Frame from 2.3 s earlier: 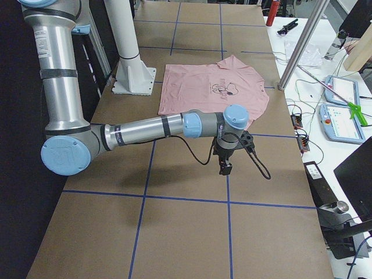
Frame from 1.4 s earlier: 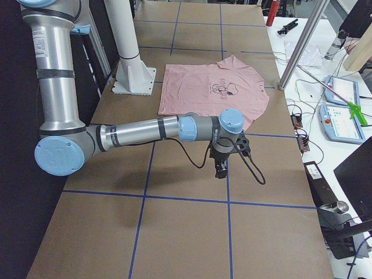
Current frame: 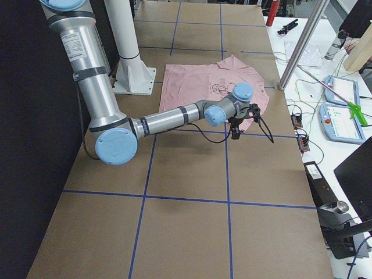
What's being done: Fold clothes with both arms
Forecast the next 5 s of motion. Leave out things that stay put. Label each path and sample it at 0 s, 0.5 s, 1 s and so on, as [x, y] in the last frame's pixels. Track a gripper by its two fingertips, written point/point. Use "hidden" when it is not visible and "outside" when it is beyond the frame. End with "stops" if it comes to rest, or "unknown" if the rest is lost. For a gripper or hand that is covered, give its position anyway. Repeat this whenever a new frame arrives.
robot's left gripper: outside/[210, 1] outside/[210, 1] outside/[211, 1] outside/[211, 1] outside/[211, 1] outside/[211, 1] outside/[211, 1] outside/[210, 1] outside/[210, 1] [217, 2]/[215, 5] [226, 17]/[225, 21]
robot's right gripper: [229, 124]/[233, 139] [238, 118]/[238, 129] [245, 121]/[245, 130] [246, 124]/[246, 132] [244, 127]/[244, 134] [244, 130]/[244, 133] [245, 122]/[245, 122] [242, 107]/[242, 108] [244, 104]/[244, 104] [245, 103]/[245, 106] [247, 92]/[247, 103]

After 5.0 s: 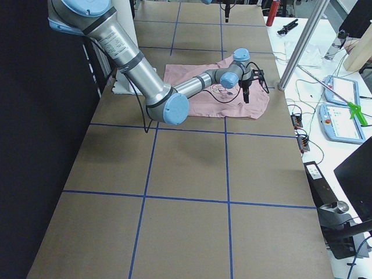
robot's left gripper: [227, 19]/[226, 23] [233, 40]/[233, 44] [232, 51]/[231, 55] [232, 55]/[231, 58] [232, 57]/[232, 57] [233, 58]/[233, 58] [236, 67]/[236, 68] [238, 71]/[238, 71] [239, 72]/[239, 73] [237, 72]/[239, 74] [222, 62]/[224, 63]
robot's right gripper: [247, 92]/[247, 103] [245, 96]/[245, 109] [243, 99]/[242, 112] [242, 100]/[242, 113] [243, 100]/[242, 113] [242, 101]/[242, 114] [241, 102]/[241, 115] [241, 103]/[241, 116] [241, 104]/[241, 117] [239, 101]/[238, 114] [209, 92]/[205, 103]

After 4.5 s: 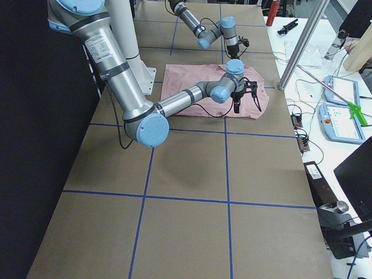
robot's left gripper: [237, 72]/[239, 74] [222, 62]/[224, 63] [219, 60]/[220, 61] [219, 60]/[220, 61] [219, 60]/[220, 61] [219, 60]/[220, 62] [218, 61]/[219, 62] [200, 61]/[202, 63] [175, 60]/[177, 64] [165, 63]/[167, 67] [165, 64]/[166, 68]
robot's right gripper: [239, 101]/[238, 114] [209, 92]/[205, 103] [179, 98]/[173, 107] [168, 104]/[162, 112] [166, 107]/[160, 115] [163, 110]/[159, 114] [161, 112]/[161, 112] [161, 110]/[161, 110] stops

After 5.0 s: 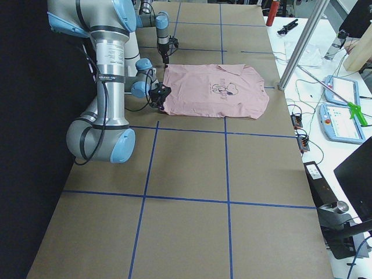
pink T-shirt: [214, 90] [214, 90] [214, 90] [214, 90] [214, 90] [214, 89] [214, 89] [215, 90] [216, 90] [217, 91] [221, 91]
robot's left gripper: [165, 64]/[167, 68] [166, 65]/[167, 69] [166, 66]/[167, 68] [166, 66]/[167, 68] [167, 67]/[167, 67] [166, 65]/[167, 65] [166, 59]/[166, 59] [162, 50]/[162, 50] [176, 50]/[176, 50] [205, 46]/[205, 46] [223, 46]/[223, 46]
robot's right gripper: [163, 110]/[163, 110] [163, 110]/[163, 110] [164, 110]/[164, 110] [164, 110]/[164, 110] [164, 109]/[164, 109] [164, 107]/[164, 107] [161, 105]/[161, 105] [151, 95]/[151, 95] [168, 90]/[168, 90] [203, 92]/[203, 92] [225, 98]/[225, 98]

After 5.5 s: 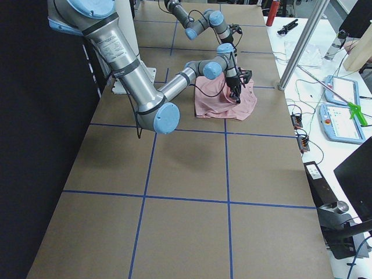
robot's left gripper: [235, 56]/[235, 56] [238, 62]/[238, 62] [241, 61]/[241, 61] [243, 60]/[244, 60] [242, 58]/[243, 58] [238, 52]/[239, 53] stops
robot's right gripper: [238, 102]/[238, 102] [243, 108]/[242, 108] [245, 111]/[245, 111] [247, 111]/[246, 113] [246, 98]/[242, 108] [222, 100]/[216, 109] [208, 106]/[203, 113] [204, 109]/[199, 116] [202, 112]/[202, 112] [202, 111]/[202, 111] [185, 105]/[185, 105]

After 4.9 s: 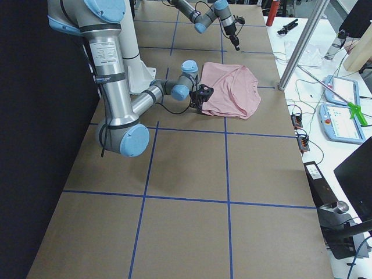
pink T-shirt: [230, 91] [199, 97] [185, 100] [182, 101] [180, 101] [178, 101] [178, 101] [178, 102] [187, 97] [200, 91] [213, 84]
robot's left gripper: [237, 52]/[238, 52] [233, 50]/[234, 51] [217, 55]/[220, 56] [192, 64]/[195, 66] [184, 70]/[186, 73] [185, 71]/[187, 74] [187, 72]/[189, 74] [189, 73]/[190, 74] [196, 69]/[196, 69] [222, 64]/[222, 64] [246, 65]/[246, 65]
robot's right gripper: [192, 107]/[192, 107] [147, 93]/[147, 93] [140, 89]/[136, 95] [166, 85]/[157, 96] [178, 87]/[170, 98] [179, 88]/[171, 99] [179, 88]/[171, 99] [179, 88]/[171, 99] [179, 88]/[171, 99] [180, 87]/[172, 98] [183, 86]/[175, 98]

